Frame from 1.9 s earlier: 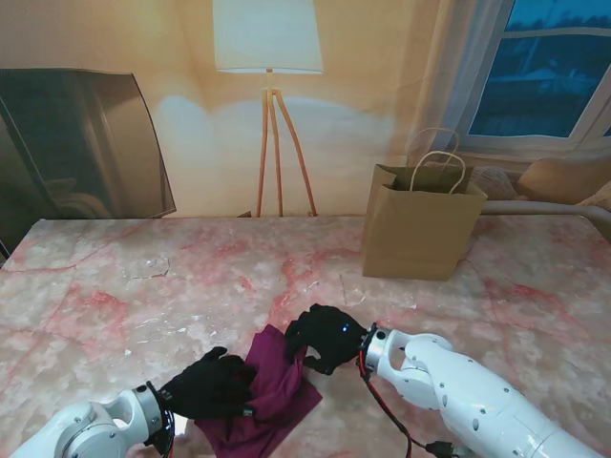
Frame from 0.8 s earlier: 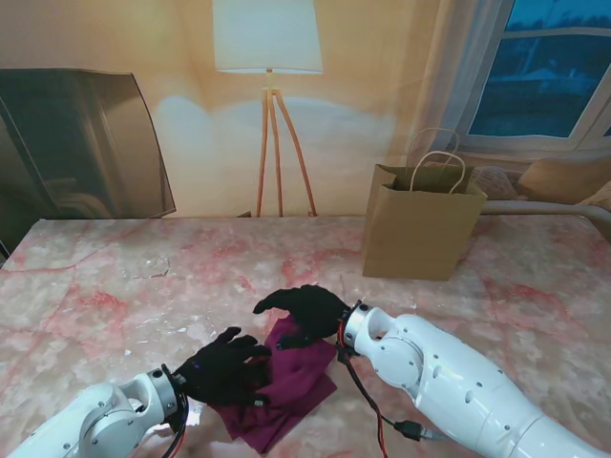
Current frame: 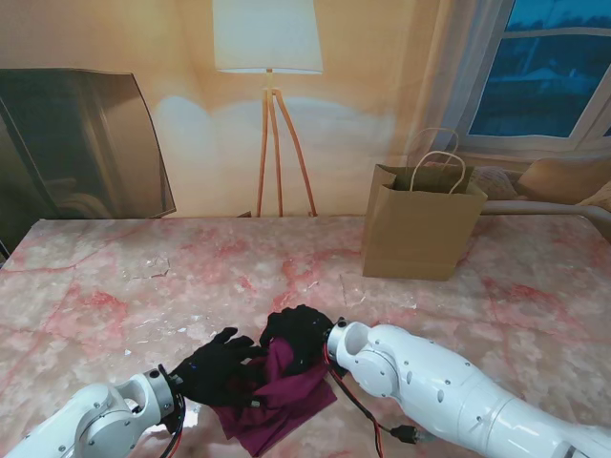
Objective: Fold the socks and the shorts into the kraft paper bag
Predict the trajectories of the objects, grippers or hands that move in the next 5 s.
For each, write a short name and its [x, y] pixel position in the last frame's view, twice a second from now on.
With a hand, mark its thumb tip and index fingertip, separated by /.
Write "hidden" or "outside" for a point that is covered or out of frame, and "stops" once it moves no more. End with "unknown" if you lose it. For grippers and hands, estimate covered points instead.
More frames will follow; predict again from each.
purple shorts: [273, 391] [269, 388] [271, 384] [275, 374] [280, 349] [317, 308] [363, 260] [412, 187] [444, 137] [470, 106] [482, 115]
left robot hand: [257, 404]/[265, 352] [253, 396]/[265, 361] [238, 378]/[249, 346] [225, 363]/[232, 331] [222, 361]/[228, 333] [228, 352]/[232, 324] [236, 343]/[240, 315] [241, 335]/[245, 308] stops
right robot hand: [285, 371]/[263, 345] [285, 365]/[263, 342] [287, 363]/[271, 343] [291, 358]/[280, 338] [294, 338]/[288, 316] [332, 301]/[325, 279] [379, 256]/[372, 235] [435, 185]/[431, 161] [474, 136]/[471, 109] [504, 105]/[502, 77] [515, 113]/[514, 86]

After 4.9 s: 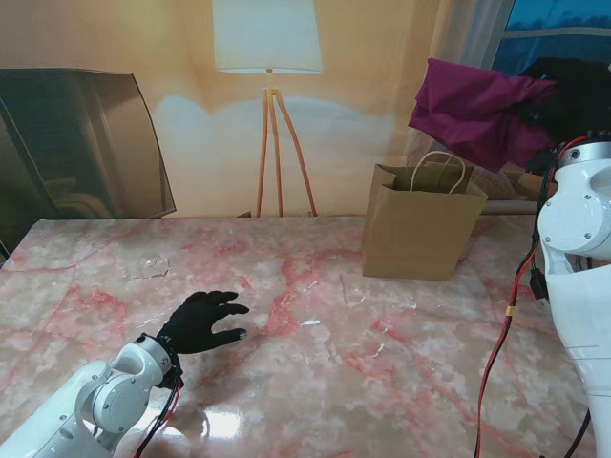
purple shorts: [483, 114] [478, 121] [472, 130] [464, 142] [455, 149] [457, 151] [457, 148] [449, 148] [437, 157] [429, 164] [428, 168]
left robot hand: [244, 334]/[248, 310] [243, 335]/[246, 312] [241, 336]/[244, 314] [240, 337]/[242, 316] [237, 339]/[240, 317] [235, 340]/[238, 318] [235, 341]/[238, 320] [235, 342]/[238, 321] stops
right robot hand: [516, 112]/[516, 84] [509, 117]/[508, 92] [499, 124]/[499, 100] [488, 132]/[489, 109] [477, 138]/[474, 116] [478, 139]/[473, 117] [478, 137]/[472, 116] [469, 135]/[461, 115] [457, 140]/[444, 120] [447, 147]/[433, 127] [445, 153]/[430, 132]

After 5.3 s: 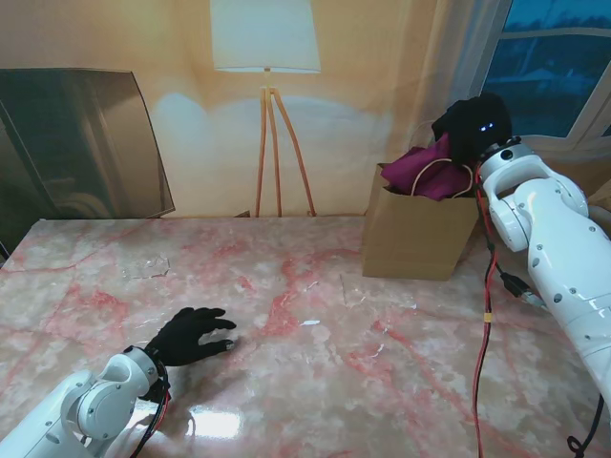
purple shorts: [431, 172] [435, 169] [426, 177] [430, 186] [428, 182] [431, 182] [425, 186] [428, 197] hidden hidden hidden
right robot hand: [449, 156]/[434, 134] [455, 156]/[442, 132] [438, 162]/[422, 147] [432, 176]/[417, 167] [444, 168]/[426, 143] [446, 169]/[430, 151] [435, 172]/[421, 162] [430, 180]/[417, 165] [439, 167]/[428, 144] [444, 175]/[440, 153] [433, 212]/[431, 186]

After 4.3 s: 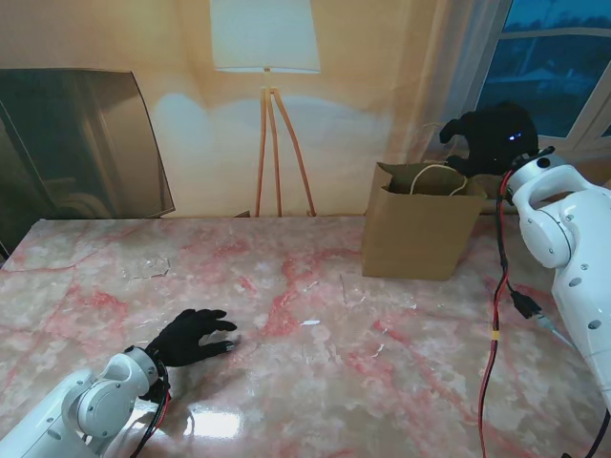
left robot hand: [234, 345]/[236, 327] [234, 340]/[236, 321] [234, 335]/[236, 314] [234, 330]/[237, 307] [228, 336]/[230, 312] [225, 335]/[228, 309] [224, 334]/[227, 307] [225, 337]/[227, 308] [226, 346]/[226, 316] stops
right robot hand: [448, 161]/[443, 140] [437, 198]/[435, 173] [426, 235]/[426, 206] [414, 271]/[417, 239] [392, 294]/[394, 264] [378, 312]/[378, 283] [363, 328]/[361, 298] [351, 341]/[347, 310] [347, 347]/[347, 311] stops

